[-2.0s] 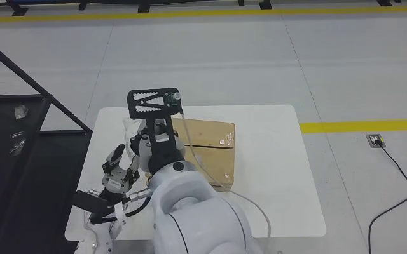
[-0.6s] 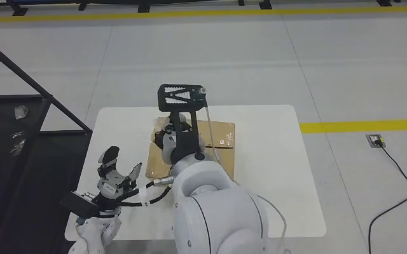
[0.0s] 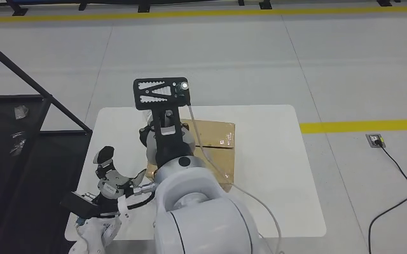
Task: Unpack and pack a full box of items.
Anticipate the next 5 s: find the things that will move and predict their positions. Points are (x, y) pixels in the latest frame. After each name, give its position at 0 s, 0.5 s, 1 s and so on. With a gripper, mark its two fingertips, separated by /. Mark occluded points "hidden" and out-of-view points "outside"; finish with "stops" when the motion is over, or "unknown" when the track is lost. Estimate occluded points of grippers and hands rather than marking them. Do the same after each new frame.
clear tape strip: (151, 128) (142, 127) (130, 130) (130, 130) (135, 128) (151, 132) (162, 135) (169, 137) (177, 139) (180, 140) (181, 142)
robot's left gripper: (101, 147)/(147, 173) (117, 156)/(169, 171) (130, 162)/(174, 159) (133, 154)/(162, 147) (127, 147)/(142, 143) (128, 143)/(129, 143) (137, 144)/(137, 145) (140, 140)/(141, 140) (144, 136)/(144, 136) (153, 139)/(153, 139) (148, 143)/(149, 143)
robot's right gripper: (156, 111)/(157, 111) (147, 109)/(148, 109) (136, 112)/(136, 112) (136, 114)/(137, 114) (150, 115)/(151, 115) (171, 123)/(172, 123) (196, 137)/(196, 137) (202, 142)/(203, 142) (199, 147)/(199, 147) (201, 142)/(201, 142) (206, 141)/(206, 141)

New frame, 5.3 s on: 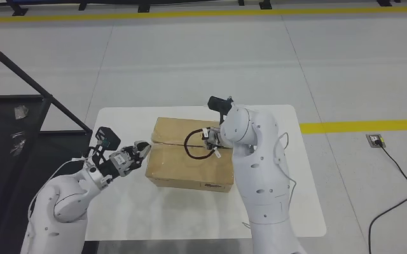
robot's left gripper: (150, 144)/(150, 144) (154, 147)/(154, 147) (157, 143)/(157, 143) (148, 138)/(163, 144) (135, 130)/(155, 138) (154, 133)/(157, 137) (165, 140)/(169, 137) (165, 142)/(172, 140) (164, 137)/(165, 136) (135, 139)/(130, 138) (146, 148)/(133, 145)
robot's right gripper: (205, 141)/(206, 141) (207, 145)/(207, 145) (210, 144)/(211, 145) (212, 147)/(213, 147) (212, 144)/(213, 144) (213, 145)/(213, 146) (213, 146)/(213, 146) (208, 143)/(219, 146) (210, 131)/(227, 140) (193, 142)/(194, 142) (193, 142)/(193, 142)

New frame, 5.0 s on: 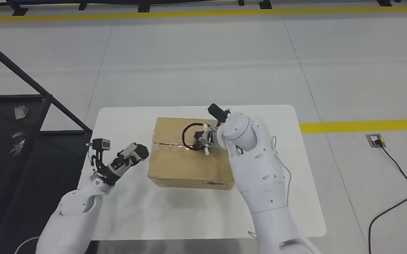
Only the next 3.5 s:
robot's left gripper: (146, 148)/(133, 145) (154, 150)/(141, 148) (149, 149)/(133, 149) (138, 145)/(120, 145) (144, 145)/(127, 146) (145, 144)/(129, 145) (142, 142)/(124, 145) (141, 141)/(122, 148)
robot's right gripper: (193, 142)/(193, 142) (180, 142)/(180, 142) (166, 141)/(166, 141) (172, 143)/(172, 143) (190, 147)/(190, 147) (217, 146)/(217, 147) (234, 146)/(234, 146) (233, 137)/(244, 153)

